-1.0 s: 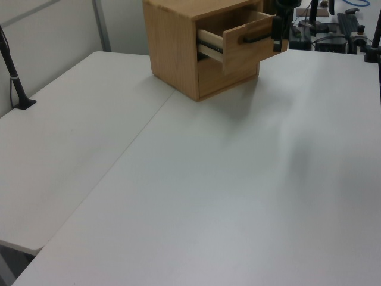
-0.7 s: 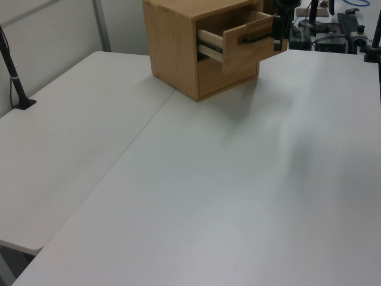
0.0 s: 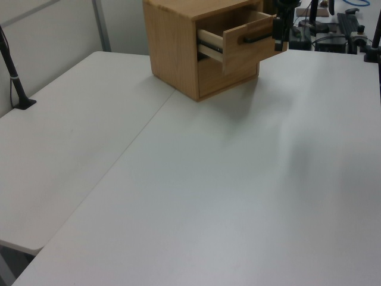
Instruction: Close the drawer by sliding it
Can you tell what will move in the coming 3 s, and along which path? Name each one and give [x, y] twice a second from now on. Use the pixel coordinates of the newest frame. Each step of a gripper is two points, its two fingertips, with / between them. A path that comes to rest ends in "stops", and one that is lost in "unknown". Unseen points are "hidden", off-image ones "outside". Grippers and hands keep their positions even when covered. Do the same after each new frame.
wooden drawer with black handle: [241, 37] [241, 37] [240, 37] [227, 31] [217, 26] [213, 25] [213, 24]
gripper: [285, 41]/[278, 50] [282, 40]/[279, 42] [263, 47]/[260, 49] [249, 39]/[245, 41] [237, 33]/[233, 34] [235, 32]/[228, 34] [260, 47]/[249, 53]

